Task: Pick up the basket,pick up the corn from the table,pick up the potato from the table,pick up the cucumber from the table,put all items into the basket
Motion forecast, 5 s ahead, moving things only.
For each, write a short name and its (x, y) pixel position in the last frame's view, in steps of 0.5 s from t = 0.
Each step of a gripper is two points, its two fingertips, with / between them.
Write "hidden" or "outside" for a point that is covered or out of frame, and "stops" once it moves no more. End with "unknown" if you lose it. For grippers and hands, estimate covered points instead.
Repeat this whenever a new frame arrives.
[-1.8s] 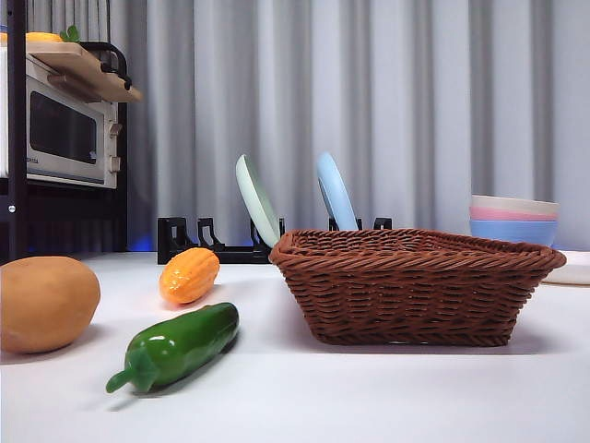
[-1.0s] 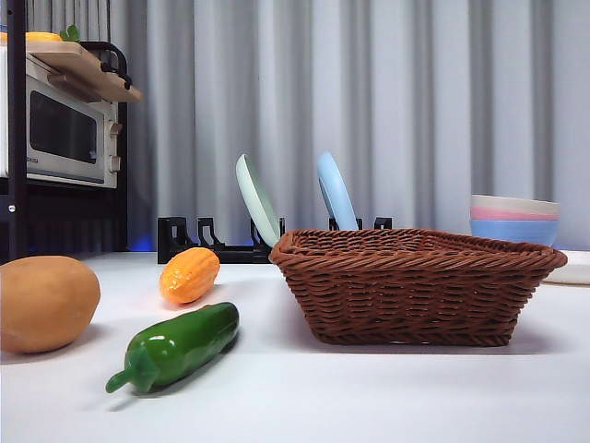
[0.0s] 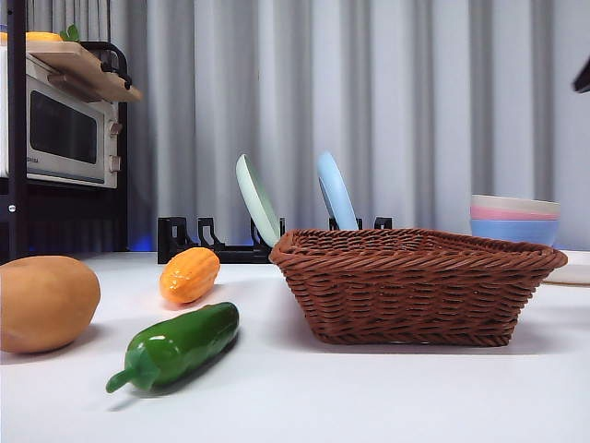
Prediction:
brown wicker basket: (417, 284) (417, 284) (417, 284) (418, 282) (437, 249) (455, 191) (470, 83) (472, 52) (465, 74) (399, 139) (331, 146)
orange toy corn: (189, 275) (189, 275) (189, 275) (189, 275) (189, 275) (189, 275) (189, 275) (189, 275) (188, 253) (193, 71) (263, 51)
left gripper: outside (6, 118)/(29, 98) (15, 124)/(54, 85) (18, 128)/(58, 88) (35, 133)/(82, 92) (72, 148)/(127, 113) (151, 212)/(209, 199) (161, 278)/(216, 271) (168, 261)/(207, 264) outside (277, 81)/(328, 78)
right gripper: (573, 87)/(579, 91) (519, 112)/(547, 131) (484, 116)/(541, 148) (446, 229)/(507, 241) (464, 202)/(498, 206) (488, 149)/(502, 147) (524, 35)/(537, 34) outside (523, 25)/(537, 23) (442, 102)/(456, 101) (380, 112)/(395, 111)

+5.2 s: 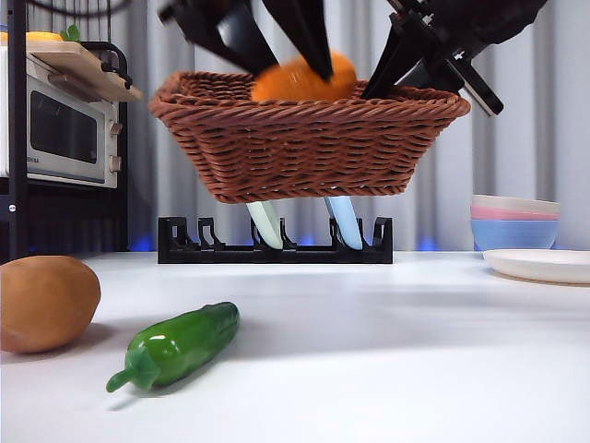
brown wicker basket: (306, 135) (310, 138) (310, 139) (311, 139) (330, 134) (369, 112) (377, 107) (366, 111) (345, 118) (343, 123) (361, 123)
orange toy corn: (304, 82) (334, 123) (341, 126) (343, 127) (360, 124) (395, 106) (403, 102) (391, 102) (372, 104) (373, 108) (388, 111)
tan potato: (41, 305) (41, 305) (41, 305) (41, 305) (41, 305) (41, 305) (48, 138) hidden (251, 65) (259, 70) (290, 99)
left gripper: (277, 81)/(328, 78) (240, 48)/(328, 11) outside (0, 180)/(57, 168) (0, 264)/(94, 265) (8, 297)/(94, 306) (16, 129)/(92, 122) outside (230, 74)/(295, 63) (230, 69)/(297, 57) outside
right gripper: (362, 101)/(377, 100) (365, 102)/(380, 101) (363, 104)/(378, 103) (362, 104)/(376, 103) (377, 102)/(392, 101) (415, 83)/(429, 83) (422, 79)/(436, 79) (413, 77)/(427, 77) (392, 78)/(407, 78) (390, 82)/(404, 82) (404, 87)/(419, 87)

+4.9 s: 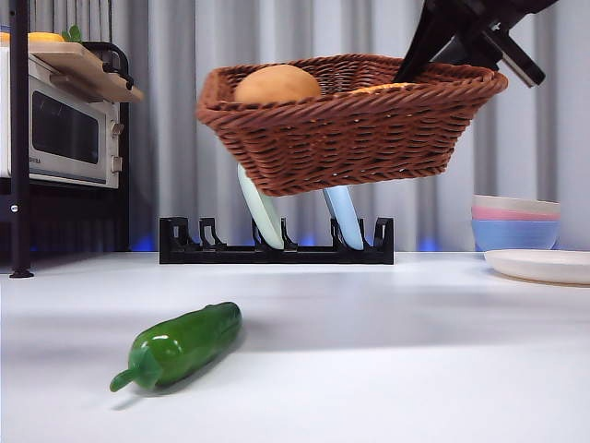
brown wicker basket: (349, 122) (389, 126) (387, 126) (389, 126) (389, 126) (388, 127) (372, 130) (352, 142) (341, 223) (336, 279) (341, 284)
orange toy corn: (378, 109) (412, 117) (410, 116) (412, 117) (412, 117) (411, 117) (399, 116) (381, 124) (367, 207) (358, 265) (360, 275)
tan potato: (277, 96) (322, 106) (319, 105) (322, 106) (322, 106) (320, 106) (302, 107) (281, 115) (276, 200) (275, 256) (279, 258)
green pepper: (178, 347) (178, 347) (178, 347) (170, 319) (118, 127) hidden hidden (348, 80) hidden hidden hidden
left gripper: outside (62, 160)/(145, 111) (155, 277)/(251, 270) (152, 314)/(225, 324) (57, 137)/(124, 133) outside outside (330, 49)/(375, 28) outside outside outside
right gripper: (394, 85)/(408, 85) (430, 93)/(443, 92) (427, 92)/(441, 91) (430, 93)/(443, 92) (430, 93)/(443, 92) (428, 93)/(442, 92) (415, 92)/(429, 91) (398, 99)/(412, 98) (393, 181)/(408, 180) (387, 232)/(416, 238) (392, 180)/(456, 210)

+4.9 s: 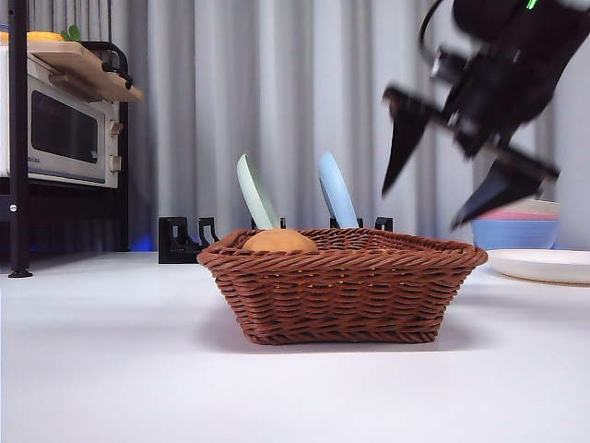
left gripper: outside outside (5, 33)/(49, 48) (2, 62)/(34, 64) (0, 83)/(22, 76) outside outside outside outside outside outside
right gripper: (383, 195)/(452, 227) (453, 77)/(486, 91) (512, 44)/(515, 49) (532, 33)/(536, 39) (548, 24)/(551, 30) (548, 24)/(551, 30) (548, 24)/(551, 30) (548, 24)/(551, 30) (548, 24)/(551, 30) outside outside

